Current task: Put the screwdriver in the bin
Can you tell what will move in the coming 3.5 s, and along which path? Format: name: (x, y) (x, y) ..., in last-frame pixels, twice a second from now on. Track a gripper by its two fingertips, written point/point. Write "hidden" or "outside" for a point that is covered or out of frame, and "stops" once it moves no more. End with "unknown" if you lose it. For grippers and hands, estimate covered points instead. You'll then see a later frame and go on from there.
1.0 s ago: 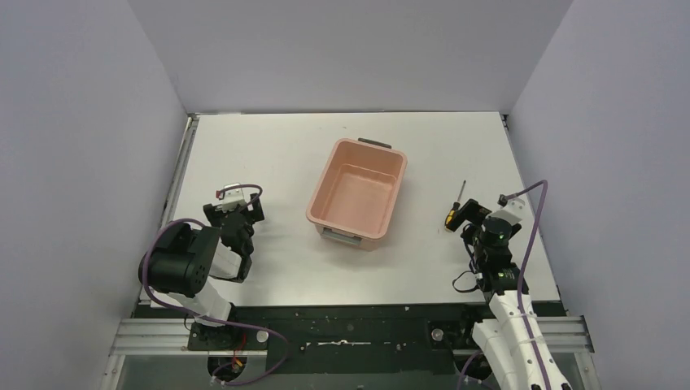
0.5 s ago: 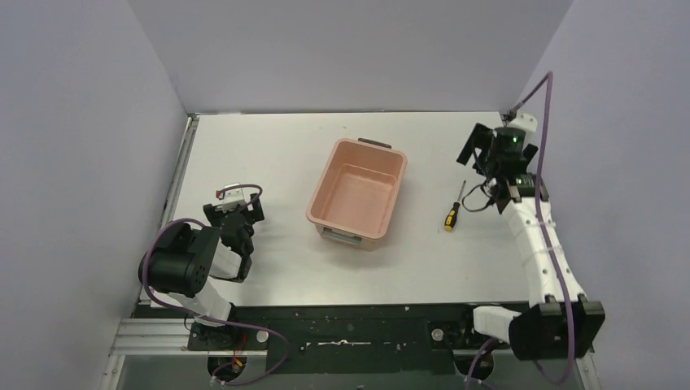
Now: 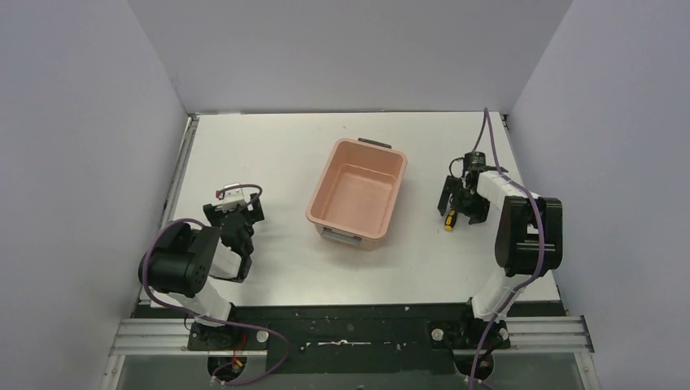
black and yellow screwdriver: (455, 208) (461, 200) (454, 161) (359, 173) hidden (356, 210) stops
right gripper: (441, 212)/(473, 221) (455, 208)/(465, 210) (446, 168)/(458, 170) (353, 182)/(364, 182) (351, 222)/(362, 220) (335, 194)/(376, 189) (396, 169)/(453, 169) (429, 210)/(484, 214)

